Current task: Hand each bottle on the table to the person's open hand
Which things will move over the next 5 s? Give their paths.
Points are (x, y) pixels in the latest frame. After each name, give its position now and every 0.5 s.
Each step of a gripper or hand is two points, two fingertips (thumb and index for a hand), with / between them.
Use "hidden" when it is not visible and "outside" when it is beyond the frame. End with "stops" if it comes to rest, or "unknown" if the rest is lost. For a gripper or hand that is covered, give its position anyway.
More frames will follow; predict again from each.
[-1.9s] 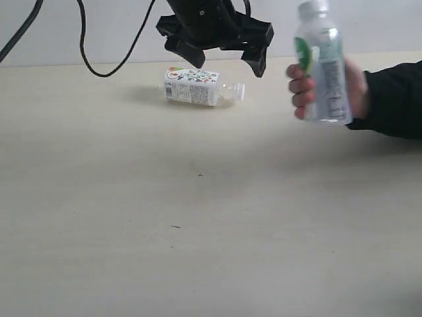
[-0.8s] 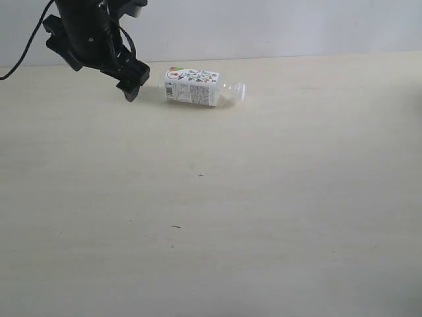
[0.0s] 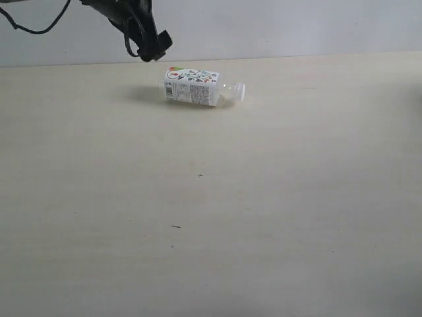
person's hand: outside (339, 95)/(328, 100) (244, 99)/(215, 105) (240, 109)/(212, 115) (241, 106)/(208, 115) (242, 103)/(207, 114) (243, 101)/(209, 112) stops
robot's left gripper: outside/(166, 49) (153, 42)/(157, 94) (173, 20)/(172, 67) (178, 27)/(181, 52) (180, 21)/(186, 60) (180, 25)/(186, 69) (181, 35)/(186, 77) (185, 43)/(188, 90) (191, 49)/(193, 95) (188, 56)/(190, 100) (191, 69)/(192, 111)

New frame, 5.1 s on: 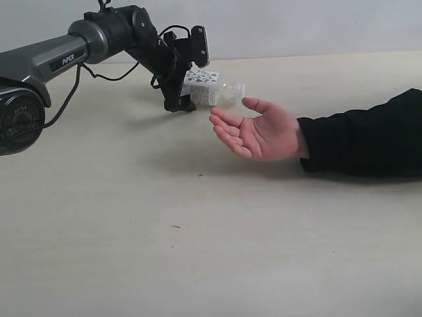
clear bottle with white floral label: (200, 88) (203, 86) (204, 83) (204, 79) (204, 71) (206, 53) (233, 59) (257, 83) (262, 102) (260, 118) (259, 124)
person's hand: (243, 100)/(211, 110) (243, 100)/(210, 111) (243, 100)/(210, 111) (242, 102)/(210, 113) (242, 104)/(209, 115) (242, 105)/(207, 118) (243, 105)/(207, 116) (248, 101)/(209, 110) (255, 96)/(212, 101) (256, 97)/(214, 101) (256, 102)/(213, 110)
robot's left gripper: (191, 68)/(193, 110) (192, 72)/(193, 103) (191, 74)/(192, 104) (190, 62)/(193, 89) (183, 54)/(190, 81) (177, 42)/(195, 66) (209, 28)/(246, 47) (239, 78)/(287, 81) (241, 93)/(287, 89) (240, 111)/(284, 109) (233, 110)/(297, 109)

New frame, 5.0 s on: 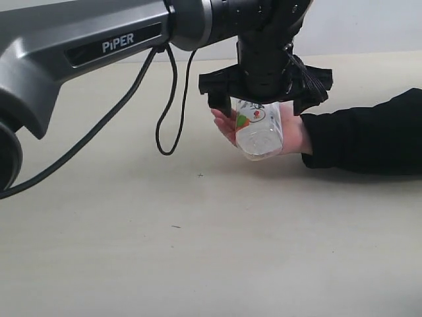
robot's left gripper: (233, 110)/(297, 109) (242, 61)/(309, 83) (358, 91)/(358, 91) (178, 51)/(179, 51) (51, 22)/(52, 22) outside outside outside outside outside outside

